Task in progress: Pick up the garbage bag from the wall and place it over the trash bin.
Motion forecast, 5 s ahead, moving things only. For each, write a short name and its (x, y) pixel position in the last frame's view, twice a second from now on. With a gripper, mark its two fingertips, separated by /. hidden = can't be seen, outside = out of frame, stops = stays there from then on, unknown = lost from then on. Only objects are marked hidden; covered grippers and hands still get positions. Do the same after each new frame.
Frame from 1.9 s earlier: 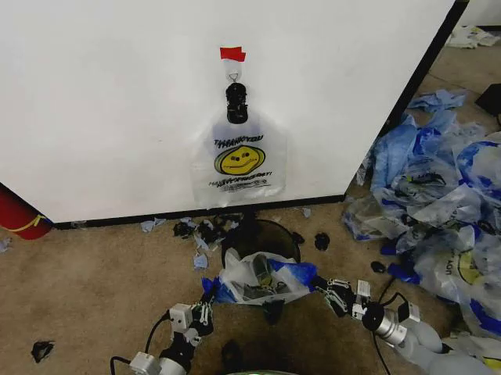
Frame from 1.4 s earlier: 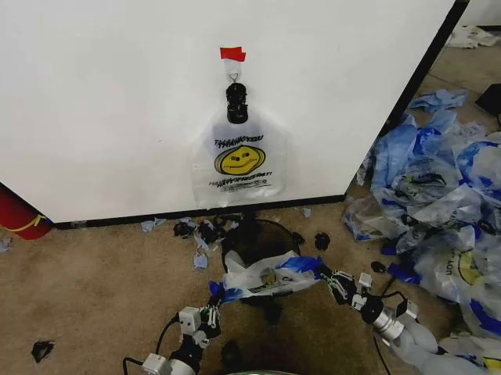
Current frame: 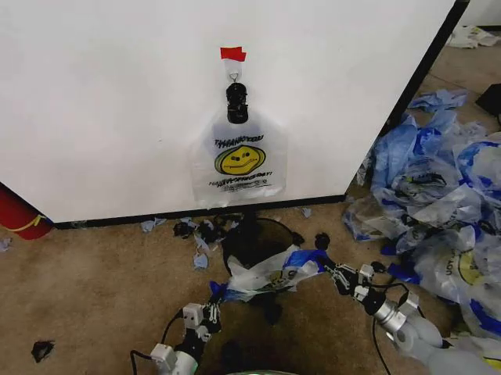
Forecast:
robot's left gripper: (221, 289)/(221, 289) (219, 283)/(219, 283) (216, 282)/(216, 282) (213, 281)/(213, 281) (207, 278)/(210, 278) (199, 276)/(217, 276) (175, 281)/(205, 281) (179, 210)/(211, 215) (238, 188)/(264, 201) (252, 203)/(270, 224) (239, 199)/(254, 220)
robot's right gripper: (320, 255)/(320, 255) (317, 258)/(317, 258) (314, 259)/(314, 259) (315, 258)/(315, 258) (316, 255)/(316, 255) (322, 250)/(315, 257) (339, 245)/(326, 268) (389, 172)/(370, 189) (414, 179)/(389, 193) (428, 198)/(401, 213) (418, 212)/(392, 228)

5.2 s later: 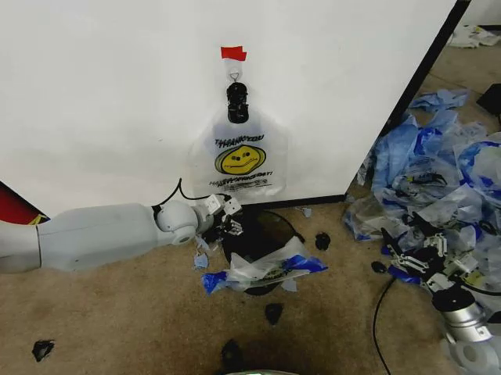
translucent plastic bag with blue handles: (264, 268) (262, 266) (271, 282) (285, 268) (290, 258) (262, 268) (249, 276) (251, 283) (254, 289) (257, 288) (261, 288)
black mesh trash bin: (261, 251) (258, 250) (265, 259) (271, 247) (270, 240) (240, 254) (224, 265) (226, 271) (229, 279) (233, 278) (238, 276)
robot's left gripper: (237, 206)/(249, 224) (240, 219)/(245, 227) (243, 241)/(243, 241) (264, 234)/(264, 234) (225, 232)/(225, 232) (193, 262)/(193, 262) (196, 266)/(196, 266) (199, 274)/(199, 274) (199, 281)/(199, 281) (205, 284)/(205, 283) (203, 276)/(207, 274)
robot's right gripper: (416, 213)/(389, 229) (409, 217)/(383, 233) (408, 220)/(382, 236) (402, 222)/(376, 238) (399, 220)/(373, 237) (386, 224)/(361, 240) (385, 228)/(359, 244) (385, 233)/(358, 249) (383, 234)/(356, 251) stops

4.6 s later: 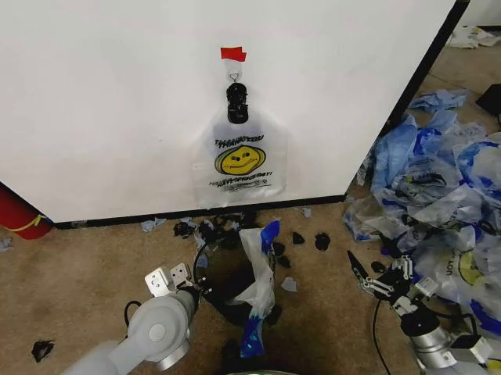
robot's left gripper: (206, 281)/(206, 280) (204, 277)/(211, 272) (185, 246)/(206, 233) (171, 218)/(200, 210) (167, 217)/(196, 211) (169, 225)/(198, 218) (170, 233)/(199, 226) (168, 242)/(197, 235) (168, 246)/(197, 239) (171, 250)/(200, 243) (171, 256)/(200, 249)
robot's right gripper: (381, 236)/(354, 252) (379, 235)/(353, 251) (369, 237)/(347, 246) (350, 239)/(326, 245) (323, 248)/(302, 255) (308, 255)/(286, 262) (310, 265)/(287, 269) (303, 261)/(280, 262) (302, 267)/(277, 265) stops

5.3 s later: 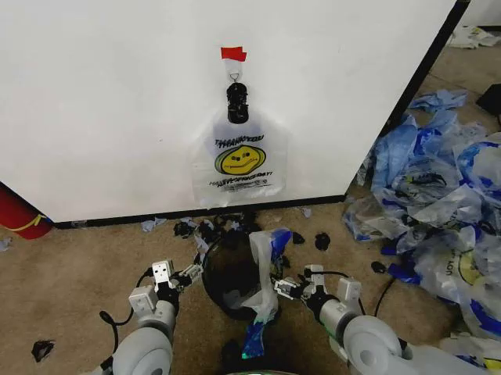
translucent plastic bag with blue handles: (265, 289) (267, 291) (273, 288) (287, 269) (301, 250) (315, 231) (311, 231) (307, 230) stops
black mesh trash bin: (242, 275) (244, 274) (257, 279) (270, 268) (284, 257) (297, 246) (296, 248) (294, 249) stops
robot's left gripper: (168, 261)/(198, 254) (170, 264)/(199, 257) (173, 264)/(202, 258) (175, 262)/(204, 256) (174, 255)/(204, 249) (192, 228)/(221, 224) (228, 198)/(256, 195) (263, 189)/(289, 181) (289, 192)/(319, 185) (292, 185)/(322, 178) (287, 189)/(317, 184)
robot's right gripper: (297, 274)/(272, 272) (297, 274)/(274, 273) (297, 274)/(288, 274) (300, 267)/(300, 267) (319, 232)/(319, 232) (326, 212)/(325, 212) (317, 203)/(317, 203) (311, 203)/(311, 203) (309, 208)/(309, 208) stops

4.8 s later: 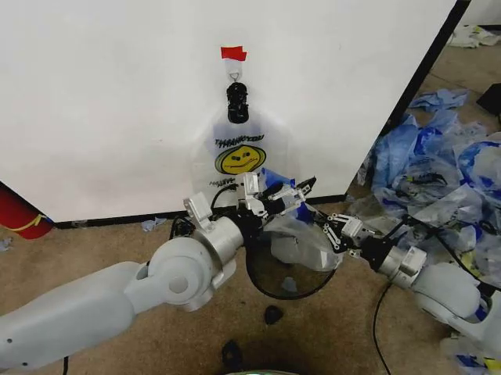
translucent plastic bag with blue handles: (302, 230) (305, 230) (306, 232) (307, 232) (308, 231) (311, 232) (303, 223) (301, 220) (298, 216) (301, 215) (302, 211)
black mesh trash bin: (292, 252) (294, 252) (296, 253) (296, 250) (295, 245) (292, 248) (297, 237) (297, 232) (297, 227) (298, 223) (302, 218)
robot's left gripper: (284, 185)/(313, 179) (292, 187)/(316, 184) (296, 188)/(304, 188) (287, 193)/(287, 193) (267, 197)/(267, 197) (248, 193)/(248, 193) (238, 194)/(238, 194) (235, 194)/(236, 194) (232, 196)/(232, 196) (230, 201)/(230, 201) (229, 209)/(229, 209)
robot's right gripper: (308, 210)/(308, 210) (311, 209)/(311, 210) (312, 211)/(312, 211) (317, 210)/(317, 210) (321, 207)/(321, 207) (322, 212)/(322, 212) (328, 201)/(328, 201) (332, 196)/(332, 196) (334, 193)/(334, 193) (339, 189)/(339, 189) (343, 184)/(343, 184)

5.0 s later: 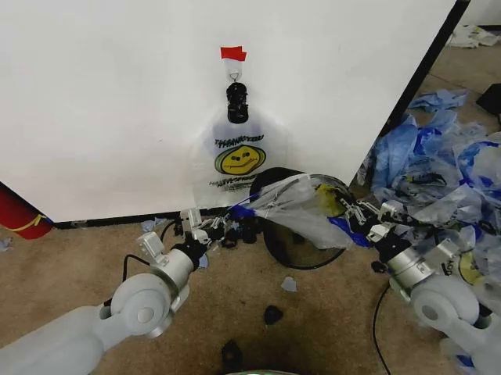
translucent plastic bag with blue handles: (302, 211) (304, 209) (301, 208) (298, 210) (298, 212) (299, 206) (299, 197) (283, 198) (274, 200) (273, 205) (273, 209)
black mesh trash bin: (302, 218) (305, 215) (304, 215) (302, 218) (302, 220) (304, 214) (303, 205) (289, 206) (280, 208) stops
robot's left gripper: (229, 209)/(229, 209) (228, 212)/(228, 212) (226, 207)/(233, 204) (214, 208)/(233, 201) (214, 209)/(237, 200) (221, 212)/(247, 199) (264, 223)/(290, 212) (268, 225)/(295, 214) (265, 219)/(293, 210) (261, 222)/(289, 214) (257, 221)/(275, 216)
robot's right gripper: (343, 184)/(343, 184) (346, 183)/(345, 183) (346, 186)/(346, 186) (340, 190)/(339, 190) (336, 193)/(336, 193) (346, 184)/(346, 184) (342, 185)/(342, 185) (323, 192)/(323, 192) (318, 198)/(318, 198) stops

